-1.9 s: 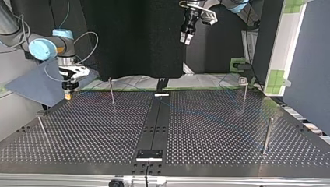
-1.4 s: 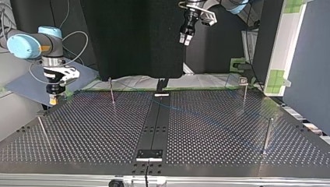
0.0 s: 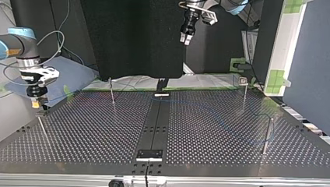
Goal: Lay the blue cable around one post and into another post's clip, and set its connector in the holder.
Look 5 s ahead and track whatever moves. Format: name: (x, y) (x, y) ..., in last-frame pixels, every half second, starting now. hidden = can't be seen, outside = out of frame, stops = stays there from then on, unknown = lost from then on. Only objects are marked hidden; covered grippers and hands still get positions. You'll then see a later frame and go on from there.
dark cable connector: (42, 102) (43, 102) (42, 104) (43, 106) (45, 108) (45, 109) stops
robot's right gripper: (40, 102) (42, 103) (39, 104) (41, 106) (44, 108) (43, 110) stops

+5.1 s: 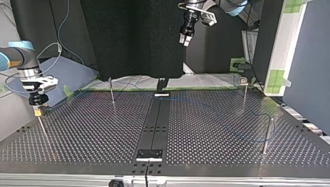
robot's right gripper: (41, 111) (42, 111) (41, 110) (40, 111) (39, 110) (36, 110) (32, 109) (28, 106) (19, 99) (13, 98) (20, 98)

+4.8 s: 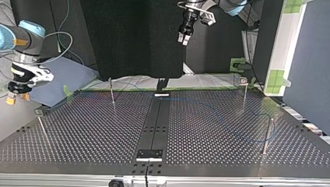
robot's left gripper: (182, 42) (189, 45) (197, 48) (202, 49) (202, 49) (203, 50) (202, 53) (203, 54) (205, 56) stops
robot's right gripper: (18, 99) (40, 89) (75, 74) (94, 71) (110, 69) (118, 66) (128, 62) (140, 61) stops

